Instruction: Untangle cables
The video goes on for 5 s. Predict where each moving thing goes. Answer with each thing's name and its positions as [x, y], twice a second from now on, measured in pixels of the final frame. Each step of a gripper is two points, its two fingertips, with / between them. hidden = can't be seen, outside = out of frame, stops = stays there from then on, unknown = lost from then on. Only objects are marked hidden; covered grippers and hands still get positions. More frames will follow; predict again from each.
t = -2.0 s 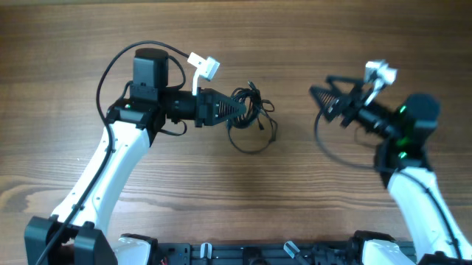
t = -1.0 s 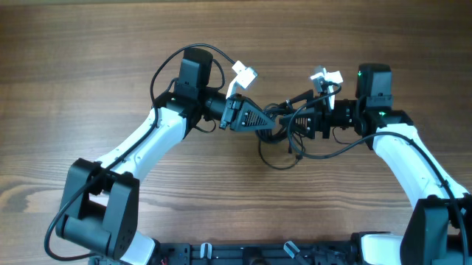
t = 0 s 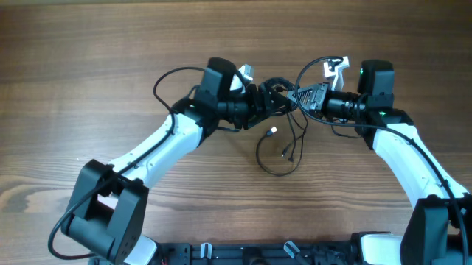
tangled black cables: [282, 116] [271, 112] [258, 102] [248, 98] [246, 98] [255, 102] [257, 107] [255, 114] [256, 118] [252, 117] [255, 122]
robot's left gripper: [270, 112]/[285, 101] [264, 96]/[265, 96] [251, 78]/[252, 78] [241, 74]/[241, 74] [238, 74]/[239, 74] [247, 77]/[247, 77] [259, 88]/[259, 88] [260, 101]/[260, 101] [266, 105]/[266, 105] [247, 101]/[247, 101] [252, 117]/[252, 118]
robot's right gripper: [290, 95]/[290, 96] [285, 95]/[292, 99] [269, 116]/[285, 108] [239, 129]/[255, 113] [255, 114]/[256, 113] [261, 110]/[261, 110] [266, 98]/[266, 98] [259, 105]/[260, 105] [257, 97]/[259, 97] [284, 96]/[304, 92] [303, 110]/[315, 90]

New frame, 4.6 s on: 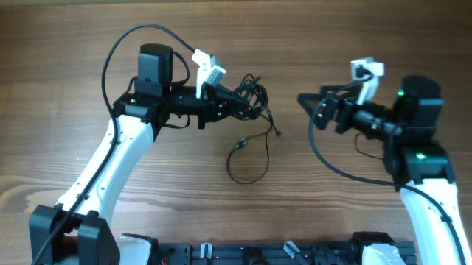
tangled black cables: [251, 117] [256, 123] [260, 129] [261, 128] [267, 131] [272, 133] [263, 119] [263, 109] [269, 104] [274, 107] [271, 126]
robot's left gripper: [247, 104]/[247, 104] [256, 121]/[256, 122] [263, 128]/[262, 128] [265, 122]/[265, 122] [267, 126]/[267, 126] [271, 131]/[271, 131] [269, 102]/[269, 102] [259, 87]/[259, 87] [248, 90]/[248, 90] [259, 92]/[259, 92] [265, 116]/[265, 116]
robot's right gripper: [299, 98]/[320, 90] [294, 115]/[302, 92] [271, 114]/[276, 91] [264, 91]/[283, 85] [330, 69]/[349, 72] [310, 106]/[312, 77] [293, 98]/[296, 84] [263, 113]/[270, 102] [291, 103]/[291, 103] [290, 109]/[295, 94] [292, 116]/[287, 91]

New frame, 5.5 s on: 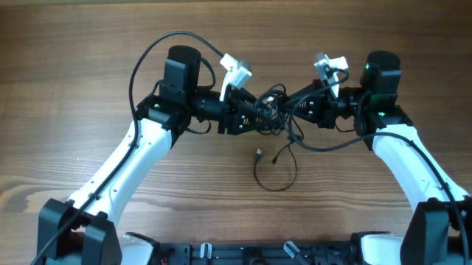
tangled black cables: [275, 126] [276, 111] [276, 107] [272, 110] [266, 108] [252, 101] [240, 92] [240, 90] [251, 96] [257, 102] [261, 107]
robot's left gripper: [271, 112]/[271, 122] [257, 87]/[281, 88] [245, 82]/[280, 78] [250, 90]/[273, 89] [255, 89]/[255, 89] [238, 79]/[238, 79] [209, 71]/[210, 70] [226, 69]/[226, 69] [252, 84]/[252, 84] [244, 78]/[244, 78] [258, 97]/[258, 97]
robot's right gripper: [281, 105]/[281, 104] [287, 82]/[287, 82] [284, 85]/[285, 85] [282, 88]/[282, 88] [277, 92]/[285, 92] [256, 107]/[274, 97] [245, 106]/[245, 106] [253, 103]/[254, 103] [252, 99]/[252, 99] [262, 100]/[262, 100] [261, 95]/[262, 95]

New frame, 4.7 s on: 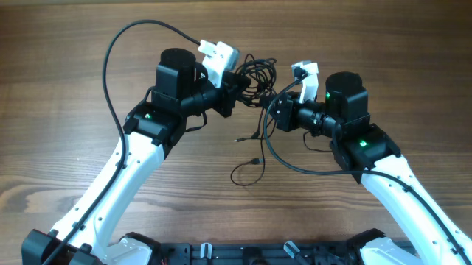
tangled black cables: [256, 100] [264, 112] [242, 113] [248, 124] [251, 129] [251, 129] [247, 130] [250, 129] [251, 128] [253, 129] [257, 128]
robot's left gripper: [249, 81]/[250, 81] [258, 96]/[258, 96] [238, 102]/[238, 103] [246, 117]/[246, 117] [246, 118]/[246, 118] [246, 118]/[246, 118] [246, 118]/[246, 118] [246, 118]/[246, 118] [247, 115]/[247, 116] [254, 120]/[253, 121] [254, 115]/[254, 115]
robot's right gripper: [262, 99]/[262, 99] [254, 97]/[266, 95] [314, 99]/[331, 87] [289, 123]/[289, 100] [289, 105]/[293, 74] [275, 106]/[277, 80] [263, 118]/[262, 92] [290, 76]/[291, 76] [301, 73]/[306, 66] [280, 102]/[279, 94] [290, 99]/[290, 88]

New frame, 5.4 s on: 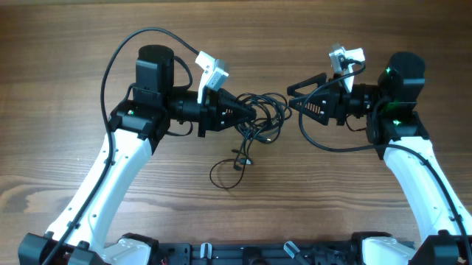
tangled black cables: [256, 128] [255, 129] [257, 128] [259, 127] [258, 125] [264, 114] [272, 106] [271, 100] [248, 85] [237, 81] [226, 87]
robot's left gripper: [254, 114]/[254, 114] [254, 115]/[254, 115] [254, 111]/[254, 111] [258, 110]/[258, 111] [262, 112]/[262, 112] [262, 109]/[262, 109] [266, 116]/[266, 116] [266, 107]/[266, 107] [244, 75]/[244, 75] [235, 63]/[235, 63] [214, 77]/[214, 77]
robot's right gripper: [290, 103]/[289, 91] [279, 106]/[278, 95] [281, 115]/[277, 106] [272, 116]/[269, 106] [268, 101]/[268, 101] [307, 70]/[307, 70] [351, 58]/[352, 58] [330, 65]/[354, 74] [320, 71]/[323, 85] [294, 91]/[298, 94] [234, 117]/[252, 107]

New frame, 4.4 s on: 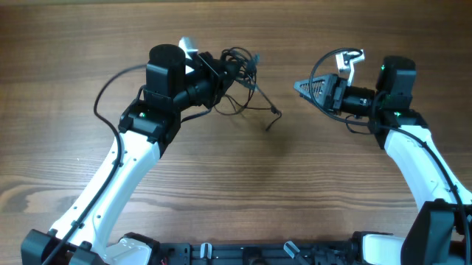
tangled black cables: [239, 79] [228, 86] [222, 87] [222, 80] [217, 82] [210, 99] [201, 106] [204, 109] [215, 110] [218, 113] [216, 105]
robot's left gripper: [238, 65]/[238, 65] [216, 77]/[216, 76] [221, 68]/[221, 67] [227, 62]/[227, 62] [198, 48]/[198, 48] [171, 63]/[171, 63] [165, 65]/[165, 65] [198, 71]/[198, 71] [209, 75]/[209, 75] [219, 74]/[219, 74] [209, 65]/[209, 65]
robot's right gripper: [295, 86]/[301, 93] [246, 114]/[261, 106] [212, 113]/[232, 103] [216, 95]/[219, 94] [222, 141]/[222, 141] [260, 143]/[260, 143] [253, 126]/[286, 116] [217, 106]/[236, 92] [212, 98]/[233, 82] [219, 99]/[220, 99] [221, 139]/[227, 133]

